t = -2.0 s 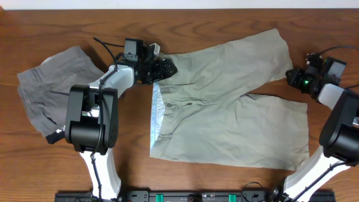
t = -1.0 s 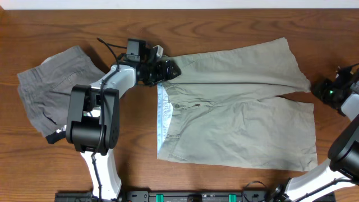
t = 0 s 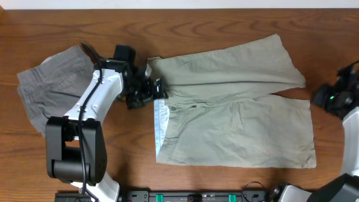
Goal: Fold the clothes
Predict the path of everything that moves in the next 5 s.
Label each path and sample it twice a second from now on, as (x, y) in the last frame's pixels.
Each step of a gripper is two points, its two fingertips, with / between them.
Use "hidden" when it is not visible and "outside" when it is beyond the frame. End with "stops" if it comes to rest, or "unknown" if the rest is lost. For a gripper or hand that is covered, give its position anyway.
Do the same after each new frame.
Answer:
khaki green shorts: (233, 108) (233, 108) (233, 108) (232, 100) (231, 92) (229, 86) stops
robot's left gripper: (146, 107)/(167, 100) (135, 116)/(159, 114) (159, 128)/(171, 129) (170, 133)/(182, 133) (178, 126)/(189, 125) (167, 104)/(177, 101) (146, 103)/(168, 101) (131, 130)/(157, 122) (147, 144)/(164, 128) (155, 140)/(168, 127) (158, 128)/(160, 126)
robot's right gripper: (310, 97)/(320, 103) (299, 117)/(311, 123) (283, 123)/(295, 128) (269, 133)/(281, 138) (267, 126)/(278, 131) (264, 101)/(275, 107) (271, 92)/(295, 100) (278, 104)/(307, 113) stops

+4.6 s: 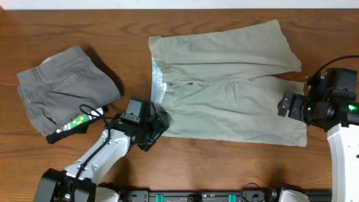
khaki green shorts: (227, 88) (227, 88) (227, 88) (227, 88) (227, 88) (227, 88) (227, 88) (229, 85) (221, 93) (217, 99) (223, 98)
robot's left gripper: (156, 139)/(168, 126) (159, 127)/(159, 126) (159, 125)/(160, 124) (158, 129)/(158, 129) (158, 129)/(158, 129) (158, 129)/(158, 129) (158, 129)/(158, 129) (158, 121)/(159, 121) (150, 125)/(151, 125) (141, 128)/(141, 128) (139, 103)/(139, 102)
robot's right gripper: (279, 104)/(309, 114) (281, 106)/(310, 116) (280, 123)/(305, 141) (274, 136)/(294, 156) (282, 135)/(295, 150) (283, 138)/(294, 152) (290, 142)/(290, 142) (299, 140)/(299, 140) (310, 134)/(310, 134) (323, 121)/(323, 121) (305, 84)/(305, 84)

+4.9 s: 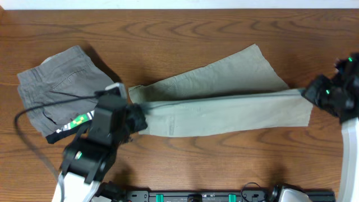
khaki green shorts: (223, 99) (222, 97) (217, 92) (212, 90) (207, 88) (205, 88) (205, 88) (209, 93) (214, 105) (226, 114) (233, 118)
robot's left gripper: (138, 107)/(139, 107) (139, 92)/(140, 92) (136, 84)/(136, 84) (127, 82)/(128, 82) (109, 84)/(121, 77) (127, 83)/(136, 80) (137, 93)/(145, 90) (138, 101)/(147, 98) (139, 114)/(148, 114) (139, 117)/(148, 117) (133, 92)/(149, 91)
robot's right gripper: (311, 90)/(311, 90) (290, 63)/(290, 63) (276, 51)/(276, 51) (267, 45)/(268, 45) (261, 38)/(277, 43) (262, 57)/(278, 61) (251, 70)/(270, 73) (264, 83)/(264, 83) (276, 107)/(276, 107) (284, 121)/(284, 121) (304, 115)/(308, 118)

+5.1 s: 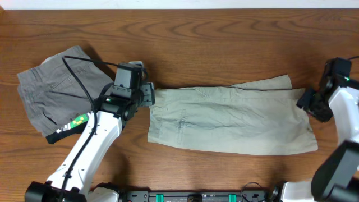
khaki green shorts: (233, 118) (233, 118) (233, 118) (233, 118) (233, 118) (233, 118) (233, 118) (234, 116) (234, 114) (234, 110) (235, 106)
robot's left gripper: (136, 89)/(152, 89) (147, 92)/(162, 92) (149, 87)/(164, 87) (156, 87)/(167, 87) (163, 90)/(164, 90) (163, 92)/(164, 92) (163, 92)/(164, 92) (161, 91)/(162, 91) (156, 96)/(156, 96) stops
robot's right gripper: (302, 105)/(315, 114) (301, 90)/(312, 97) (293, 89)/(304, 96) (292, 90)/(304, 97) (293, 90)/(304, 96) (298, 87)/(309, 95) (297, 91)/(300, 93) (304, 88)/(304, 88) (324, 75)/(324, 75) (329, 64)/(329, 64) (326, 64)/(326, 64)

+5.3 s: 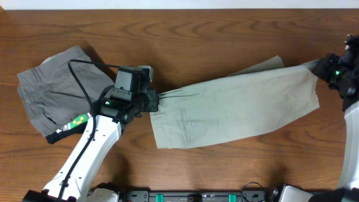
khaki green shorts: (234, 106) (230, 105) (228, 105) (228, 105) (228, 105) (225, 107) (223, 109) stops
robot's left gripper: (154, 95)/(155, 95) (151, 96)/(152, 96) (144, 86)/(152, 86) (143, 79)/(147, 79) (158, 100)/(159, 100) (160, 99)/(163, 99) (155, 97)/(159, 97) (150, 98)/(156, 98) (123, 98)/(143, 96) (132, 114)/(151, 109) (140, 119)/(157, 113)
robot's right gripper: (319, 60)/(319, 60) (294, 57)/(294, 57) (279, 58)/(288, 62) (290, 71)/(296, 73) (285, 88)/(289, 90) (278, 107)/(281, 109) (279, 120)/(280, 121) (277, 124)/(279, 126) (289, 89)/(292, 90) (238, 92)/(241, 92) (218, 107)/(221, 106)

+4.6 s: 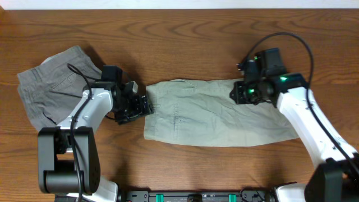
robot's left gripper: (135, 117)/(153, 112) (140, 119)/(157, 113) (148, 131)/(163, 123) (148, 138)/(163, 129) (145, 145)/(162, 131) (159, 142)/(170, 125) (159, 150)/(170, 130) (160, 141)/(170, 121) (149, 116)/(162, 102) (142, 112)/(157, 98) (141, 112)/(157, 98)
robot's right gripper: (231, 95)/(234, 95) (216, 109)/(219, 109) (213, 111)/(215, 111) (213, 112)/(216, 112) (213, 112)/(216, 112) (213, 112)/(216, 112) (213, 112)/(217, 112) (214, 112)/(217, 112) (214, 112)/(217, 112) (214, 112)/(217, 112) (205, 81)/(209, 81)

